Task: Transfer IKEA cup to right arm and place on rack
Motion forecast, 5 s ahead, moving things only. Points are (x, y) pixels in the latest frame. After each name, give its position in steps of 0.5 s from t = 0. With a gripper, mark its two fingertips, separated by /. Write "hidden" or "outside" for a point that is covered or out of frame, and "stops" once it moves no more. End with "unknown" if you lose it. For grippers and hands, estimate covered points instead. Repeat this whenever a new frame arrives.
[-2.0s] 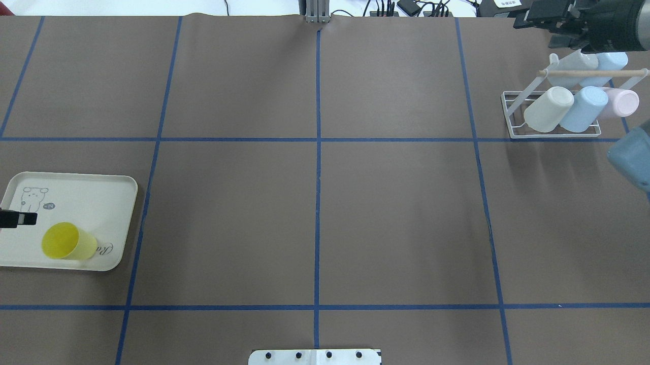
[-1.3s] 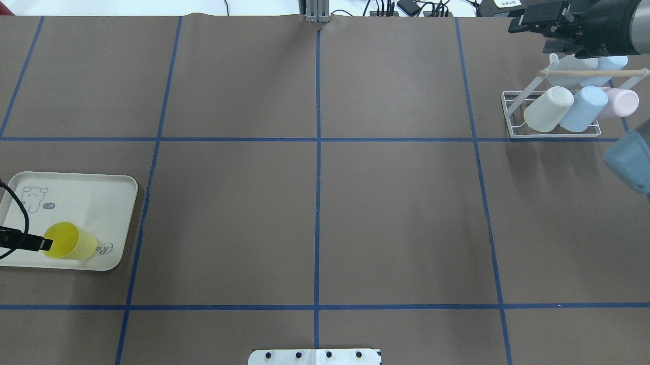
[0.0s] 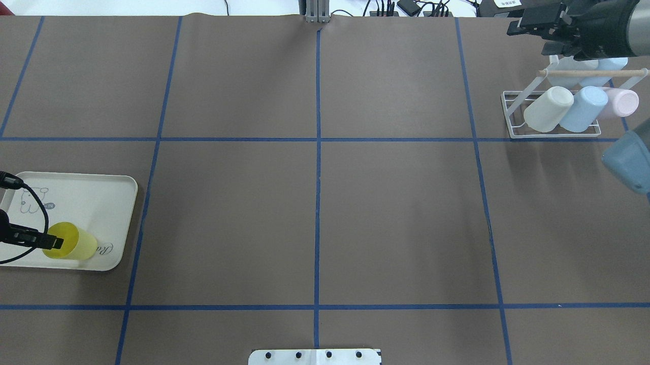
yellow cup: (69, 242) (68, 244) (77, 193) (88, 135) (137, 91) (178, 53) (205, 24) (249, 34) (277, 50) (296, 65) (311, 77)
robot's left gripper: (42, 240)/(61, 245) (54, 243)/(55, 243) (43, 215)/(44, 215) (68, 139)/(69, 138) (136, 90)/(136, 89) (171, 70)/(171, 69) (204, 44)/(203, 43) (254, 56)/(253, 55) (279, 72)/(278, 71) (299, 88)/(298, 87) (315, 100)/(315, 99)
robot's right gripper: (509, 31)/(541, 49) (509, 30)/(541, 48) (507, 28)/(539, 47) (487, 34)/(518, 53) (448, 39)/(475, 64) (392, 51)/(412, 84) (355, 55)/(368, 92) (334, 54)/(347, 91) stops

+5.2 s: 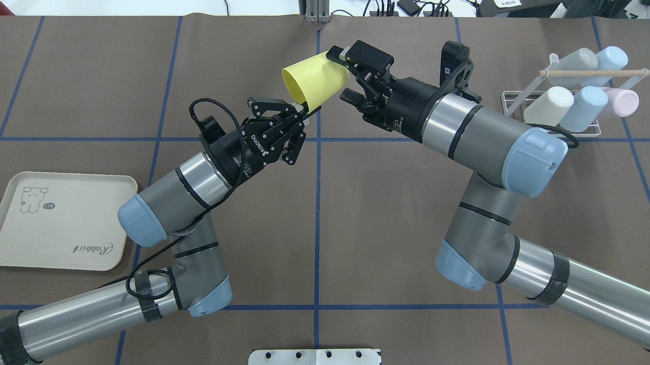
yellow cup: (316, 80) (325, 84) (328, 86) (330, 86) (331, 87) (332, 87) (349, 77) (387, 50) (453, 31) (519, 23) (565, 25)
robot's left gripper: (318, 102)/(318, 101) (329, 105)/(328, 103) (331, 107)/(331, 106) (334, 106)/(333, 105) (336, 106)/(335, 105) (337, 113)/(331, 100) (335, 129)/(313, 87) (308, 122)/(288, 82) (273, 111)/(258, 77) (219, 97)/(211, 70) (174, 87)/(181, 64)
robot's right gripper: (331, 54)/(343, 91) (330, 54)/(342, 92) (330, 53)/(341, 92) (331, 54)/(341, 92) (330, 55)/(340, 91) (330, 58)/(337, 86) (334, 53)/(340, 82) (378, 21)/(383, 50) (449, 9)/(461, 30) (513, 2)/(539, 12) (555, 9)/(586, 13)

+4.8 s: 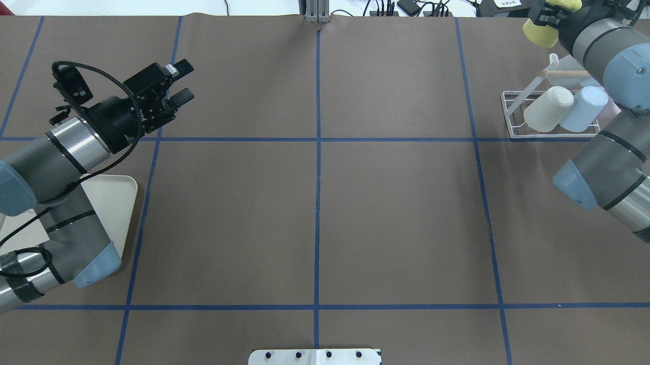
yellow cup: (550, 21) (574, 28) (572, 35) (564, 43) (548, 59) (538, 67) stops
robot's left gripper: (192, 91)/(191, 66) (165, 88)/(175, 66) (160, 90)/(171, 68) (160, 91)/(171, 70) (160, 92)/(171, 70) (157, 94)/(169, 73) (101, 90)/(122, 81) (9, 82)/(43, 90) outside outside outside
robot's right gripper: (539, 5)/(568, 10) (562, 17)/(594, 19) (558, 24)/(589, 26) (552, 32)/(582, 33) (541, 40)/(578, 41) (533, 41)/(573, 42) (593, 4)/(636, 6) outside outside outside outside

